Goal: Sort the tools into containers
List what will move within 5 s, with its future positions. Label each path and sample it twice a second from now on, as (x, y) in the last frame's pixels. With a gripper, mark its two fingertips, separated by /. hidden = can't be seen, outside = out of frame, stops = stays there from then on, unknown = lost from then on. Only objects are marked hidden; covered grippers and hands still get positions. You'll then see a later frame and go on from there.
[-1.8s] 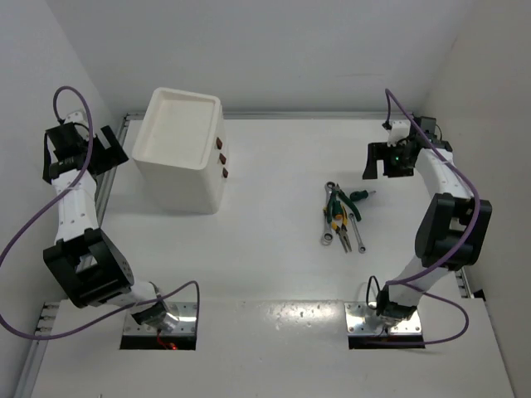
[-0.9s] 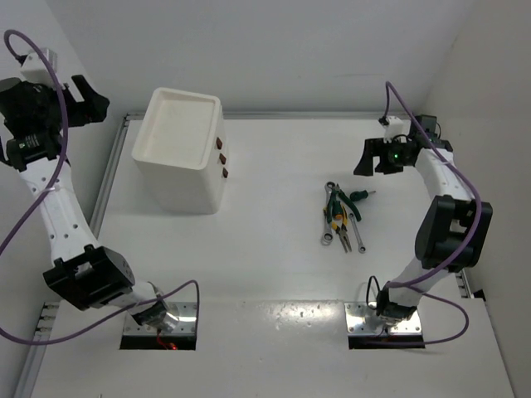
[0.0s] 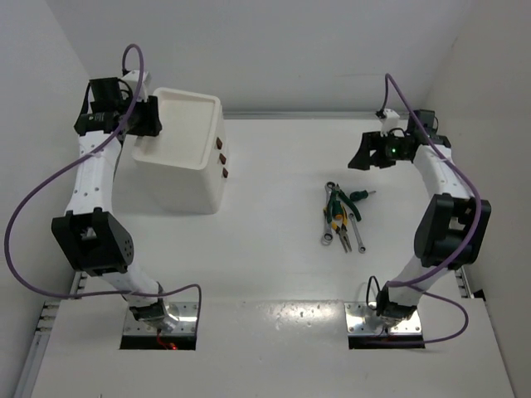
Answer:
white bottom drawer: (197, 172) (197, 172) (197, 172) (197, 172) (197, 172) (197, 172) (197, 172) (197, 172) (207, 174) (223, 175) (234, 177)
robot's right gripper: (349, 165)/(365, 162) (302, 149)/(311, 141) (247, 151)/(249, 144) (233, 163)/(234, 155) (234, 176)/(236, 168) (233, 181)/(236, 170) (223, 175)/(226, 164) (224, 174)/(226, 168) (229, 174)/(229, 174) (250, 176)/(250, 176) (266, 179)/(266, 177)

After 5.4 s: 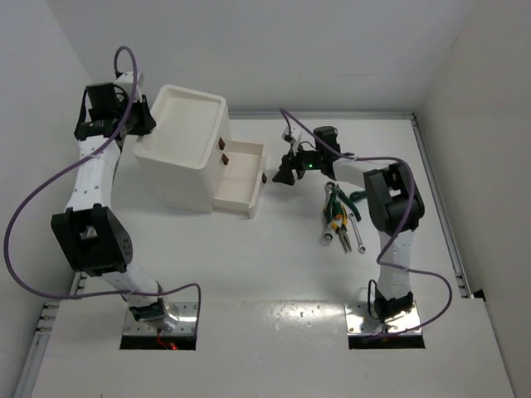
green-handled cutting pliers: (342, 202) (342, 202) (342, 202) (342, 202) (342, 203) (341, 202) (323, 177) (283, 147) (259, 154) (248, 163) (239, 163)
robot's right gripper: (275, 178)/(280, 168) (336, 173)/(339, 170) (361, 211)/(364, 209) (357, 214)/(362, 211) (355, 210)/(360, 208) (352, 209)/(352, 209) (347, 170)/(348, 170) (300, 164)/(300, 164) (273, 163)/(274, 162) (264, 170)/(265, 169) (252, 168)/(253, 168)

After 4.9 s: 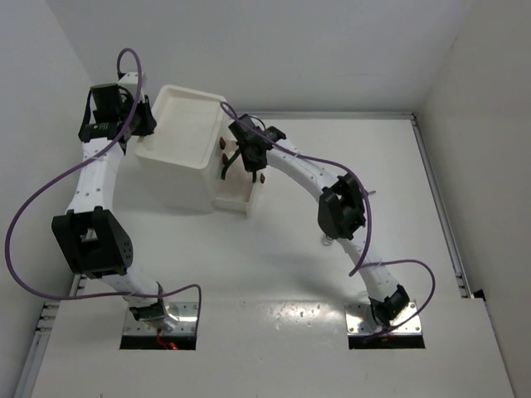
white bottom drawer: (234, 177) (234, 177) (236, 177) (236, 177) (236, 177) (236, 177) (229, 175) (209, 172) (201, 172) stops
green-handled cutting pliers: (240, 162) (237, 168) (234, 177) (232, 179) (232, 179) (232, 179) (225, 178) hidden hidden hidden hidden
robot's right gripper: (254, 168)/(254, 168) (248, 174)/(249, 174) (238, 185)/(245, 184) (240, 165)/(248, 165) (289, 163)/(289, 163) (272, 184)/(272, 184) (259, 178)/(259, 178) (239, 179)/(239, 179) (228, 177)/(230, 178) (254, 162)/(261, 163) (234, 170)/(237, 158)

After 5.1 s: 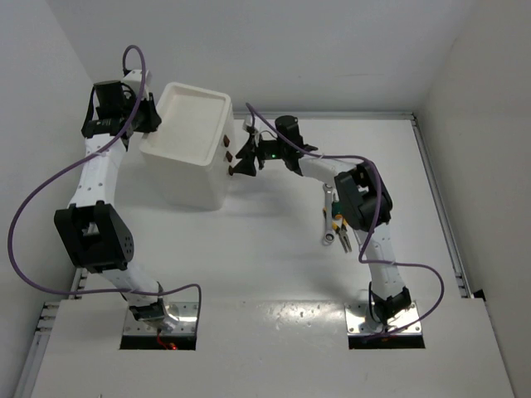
white middle drawer: (197, 154) (198, 153) (198, 153) (202, 154) (227, 156) (243, 158) stops
robot's right gripper: (234, 169)/(237, 157) (236, 163)/(240, 151) (228, 157)/(230, 150) (230, 155)/(230, 155) (260, 157)/(260, 157) (275, 167)/(281, 158) (297, 155)/(303, 152) (357, 190)/(363, 181) (359, 198)/(361, 182) (357, 203)/(357, 187) (354, 201)/(354, 195)

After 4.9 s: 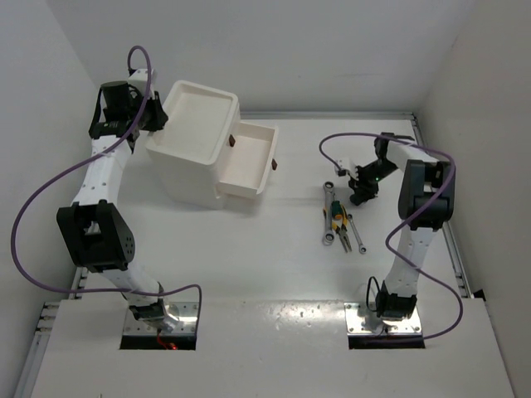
stubby green screwdriver: (360, 197) (315, 132) (255, 126) (252, 131) (258, 160) (260, 163) stops
green screwdriver with orange cap: (336, 208) (336, 208) (336, 208) (336, 208) (336, 208) (336, 208) (336, 208) (336, 208) (336, 208) (336, 207) (322, 183)
robot's right gripper: (356, 201)/(355, 197) (312, 128)/(316, 126) (250, 115)/(253, 117) (246, 120)/(250, 123) (247, 123)/(255, 125) (321, 166)/(329, 164) (337, 207)/(350, 207) (333, 205)/(344, 205) (334, 208)/(341, 208) (334, 211)/(341, 210) (326, 183)/(331, 183)

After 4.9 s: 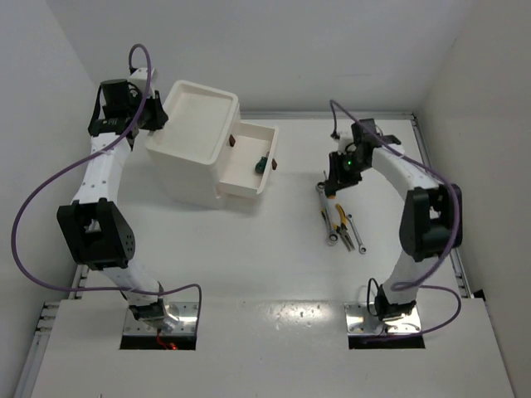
white middle drawer: (243, 158) (243, 158) (243, 158) (243, 158) (243, 158) (236, 158) (212, 153) (205, 152) stops
stubby green screwdriver: (261, 164) (261, 164) (261, 164) (261, 164) (261, 164) (255, 163) (231, 159) hidden hidden hidden hidden
green screwdriver with orange cap: (329, 187) (268, 151) (251, 163) (243, 178) (252, 179) (247, 178) (225, 174) hidden hidden hidden hidden
robot's right gripper: (328, 189)/(332, 189) (269, 155)/(273, 154) (250, 158)/(256, 158) (266, 145)/(266, 145) (283, 172)/(283, 172) (270, 171)/(270, 171) (240, 162)/(240, 162) (232, 163)/(233, 163) (251, 157)/(254, 157) (249, 154)/(254, 142) (237, 147)/(241, 134)

